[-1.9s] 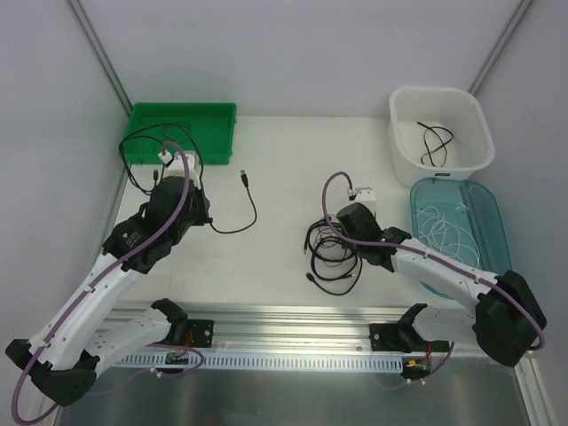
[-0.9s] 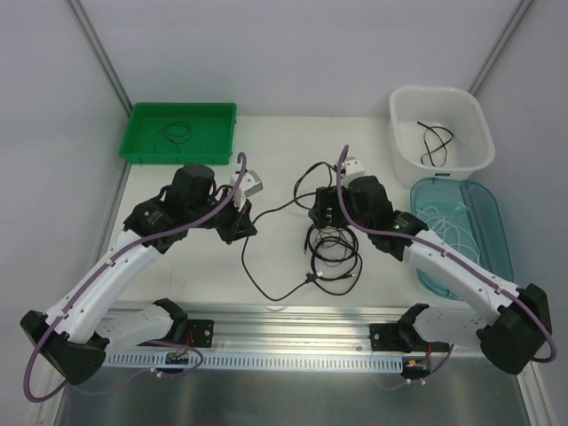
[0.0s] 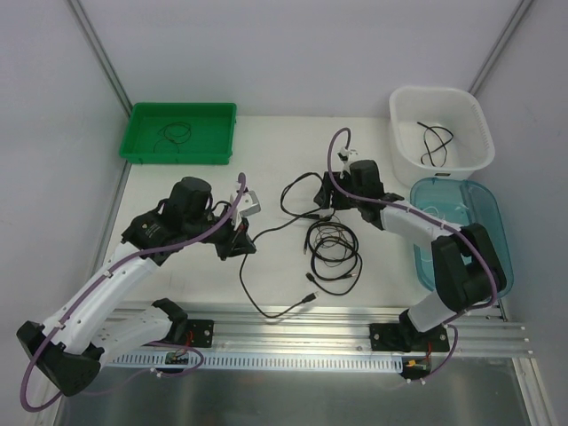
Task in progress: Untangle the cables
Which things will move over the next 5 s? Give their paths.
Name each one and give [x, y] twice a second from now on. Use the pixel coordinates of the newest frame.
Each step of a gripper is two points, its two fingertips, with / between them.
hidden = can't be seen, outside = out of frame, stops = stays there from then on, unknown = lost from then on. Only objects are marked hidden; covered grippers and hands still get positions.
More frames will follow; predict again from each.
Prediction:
long black USB cable: [284, 235] [286, 197] [278, 197] [282, 196] [281, 200] [266, 231] [257, 245] [255, 246] [254, 248] [258, 249] [262, 250]
robot's left gripper: [256, 248]/[257, 249] [208, 207]/[209, 207] [195, 204]/[196, 204] [163, 210]/[164, 209] [181, 211]/[182, 210] [201, 221]/[224, 212] [247, 226]/[272, 228] [250, 222]/[270, 221] [265, 223]/[266, 223] [257, 216]/[258, 216] [268, 220]/[269, 220]
robot's right gripper: [316, 199]/[331, 198] [355, 190]/[355, 190] [354, 185]/[354, 185] [397, 191]/[397, 191] [366, 203]/[366, 203] [322, 205]/[322, 205] [308, 209]/[308, 209] [303, 209]/[303, 209] [306, 214]/[306, 214] [310, 225]/[310, 225] [324, 215]/[324, 215]

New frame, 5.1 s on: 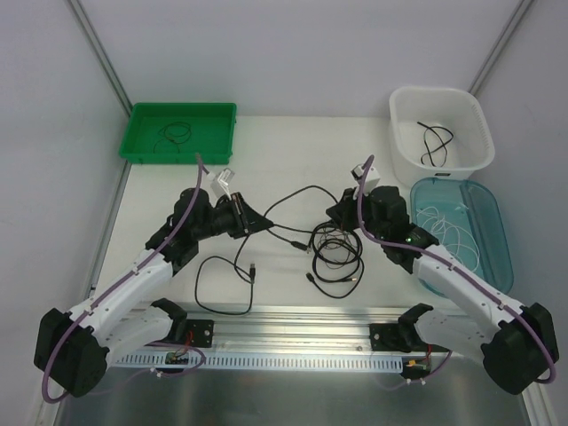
long black USB cable: [263, 248] [295, 208] [277, 224] [256, 256] [248, 271] [241, 278] [240, 280] [260, 261] [313, 194] [376, 118] [422, 112]
robot's left gripper: [270, 223]/[272, 222] [265, 219]/[284, 219] [267, 213]/[269, 212] [236, 253]/[244, 250] [227, 261]/[243, 254] [228, 261]/[240, 256] [225, 262]/[238, 256] [222, 243]/[247, 233] [195, 185]/[225, 176] [184, 203]/[215, 197] [182, 204]/[214, 198]
robot's right gripper: [328, 210]/[328, 210] [343, 161]/[343, 161] [316, 194]/[316, 194] [280, 245]/[280, 245] [268, 264]/[275, 259] [255, 273]/[269, 264] [260, 266]/[263, 264] [288, 245]/[288, 245] [331, 170]/[332, 170] [417, 89]/[418, 89] [464, 90]/[464, 90]

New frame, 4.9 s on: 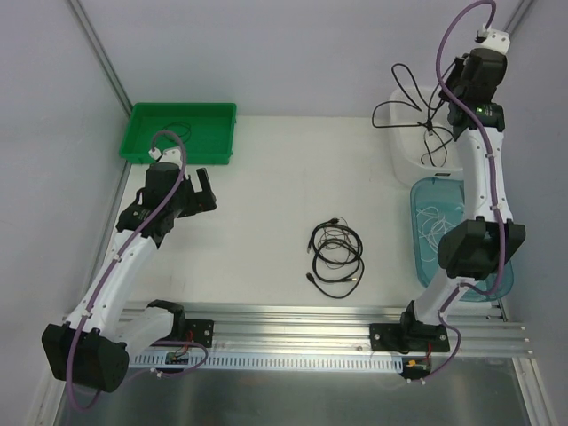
long black USB cable: [415, 102] [439, 138] [442, 142] [445, 145] stops
loosely looped black cable: [336, 264] [336, 264] [336, 264] [336, 264] [335, 262] [332, 259] [329, 258] [324, 256] [306, 247] [292, 240] [283, 237]
coiled black cable: [335, 244] [335, 244] [335, 244] [335, 244] [334, 242] [330, 238] [326, 238] [322, 238] [307, 236] [294, 236] [285, 238]
thin dark wire: [335, 242] [335, 242] [335, 242] [335, 242] [333, 241] [329, 239] [325, 237] [319, 235] [305, 230] [293, 229] [286, 234]
robot's left gripper: [182, 203]/[214, 197] [184, 206]/[216, 200] [190, 206]/[221, 201] [196, 206]/[226, 202] [200, 207]/[229, 203] [201, 208]/[230, 204] [201, 209]/[230, 205] [210, 214]/[237, 210] [212, 216]/[239, 212] [213, 216]/[240, 212] [219, 220]/[245, 216]
robot's right gripper: [454, 83]/[454, 84] [476, 116]/[489, 125] [442, 112]/[465, 124] [350, 192]/[374, 196] [329, 248]/[343, 248] [312, 243]/[313, 243] [268, 223]/[271, 222] [345, 242]/[354, 241] [340, 244]/[346, 245] [308, 217]/[308, 217] [310, 204]/[310, 204]

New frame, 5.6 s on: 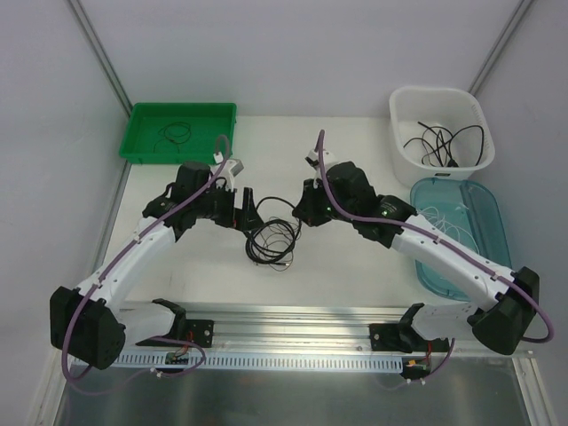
loosely looped black cable: [272, 233] [268, 237] [257, 228] [253, 227] [245, 221] [227, 207] [200, 195] [191, 197] [204, 199] [231, 210] [253, 218]
coiled black cable: [272, 241] [269, 245] [256, 236] [252, 235] [262, 232] [294, 224] [329, 210] [348, 211] [346, 224] [350, 239] [354, 247]
thin dark wire: [277, 241] [274, 246] [264, 234] [260, 233] [266, 228] [282, 217] [287, 211] [303, 214] [313, 229] [319, 238] [321, 241]
robot's left gripper: [241, 216]/[263, 223] [254, 222]/[255, 222] [236, 211]/[237, 211] [233, 210]/[234, 210] [231, 209]/[232, 209] [201, 199]/[202, 199] [175, 197]/[176, 196] [162, 201]/[163, 201] [158, 204]/[159, 203] [218, 208]/[219, 208] [229, 211]/[230, 211]
robot's right gripper: [295, 212]/[295, 212] [287, 222]/[296, 218] [299, 223]/[319, 219] [286, 221]/[302, 221] [264, 229]/[269, 229] [316, 218]/[316, 218] [347, 208]/[348, 208] [368, 212]/[369, 213] [366, 219]/[369, 220] [327, 223]/[350, 219] [317, 210]/[344, 200]

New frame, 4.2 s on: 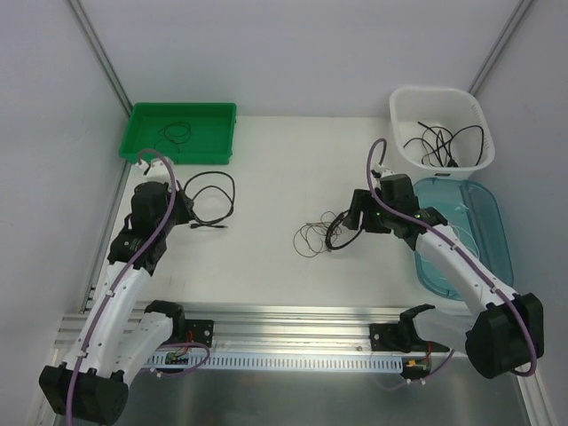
loosely looped black cable: [209, 201] [250, 218] [255, 218] [259, 218] [281, 193] [393, 118] [428, 124] [427, 145] stops
coiled black cable: [345, 230] [354, 247] [354, 247] [354, 247] [354, 247] [354, 247] [354, 247] [354, 247] [354, 247] [354, 247] [344, 245]
robot's left gripper: [191, 201]/[192, 201] [226, 210]/[227, 210] [232, 211]/[232, 211] [234, 211]/[235, 211] [216, 202]/[241, 209] [204, 196]/[232, 201] [204, 197]/[232, 201] [206, 198]/[234, 202] [213, 202]/[239, 205] [220, 207]/[244, 209] [221, 208]/[245, 210]
robot's right gripper: [344, 222]/[363, 224] [325, 212]/[352, 205] [280, 222]/[300, 207] [269, 213]/[271, 212] [292, 189]/[292, 188] [407, 112]/[407, 112] [462, 90]/[465, 91] [426, 111]/[456, 119] [360, 202]/[384, 206] [370, 236]/[390, 243] [369, 247]/[383, 250]

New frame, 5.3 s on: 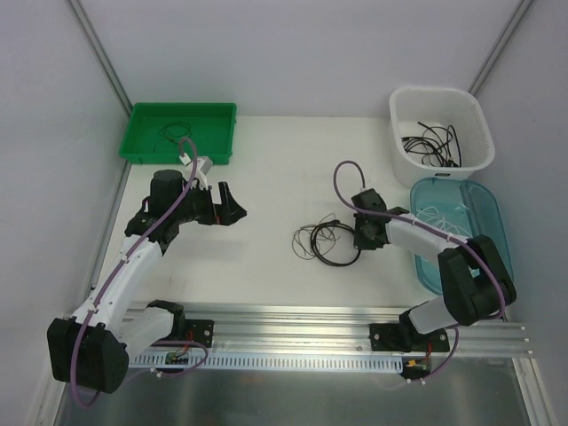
coiled black cable: [335, 243] [301, 227] [299, 225] [301, 220] [301, 218] [290, 221] [278, 226] [272, 229] [278, 231] stops
thin dark wire: [315, 239] [276, 237] [275, 241] [268, 239] [258, 230] [232, 212] [229, 214] [233, 217] [245, 221] stops
robot's left gripper: [222, 209]/[246, 211] [232, 215]/[254, 218] [254, 228]/[269, 236] [261, 234]/[272, 241] [250, 224]/[250, 224] [204, 204]/[205, 203] [189, 205]/[190, 205] [231, 212]/[232, 212] [240, 214]/[241, 214] [244, 217]/[244, 217] [247, 219]/[247, 219]
robot's right gripper: [359, 247]/[359, 247] [328, 221]/[328, 221] [326, 217]/[326, 217] [327, 213]/[327, 213] [354, 208]/[354, 208] [366, 222]/[366, 222] [368, 227]/[369, 227] [317, 222]/[334, 216] [274, 198]/[286, 186] [259, 214]/[266, 203] [253, 221]/[259, 211]

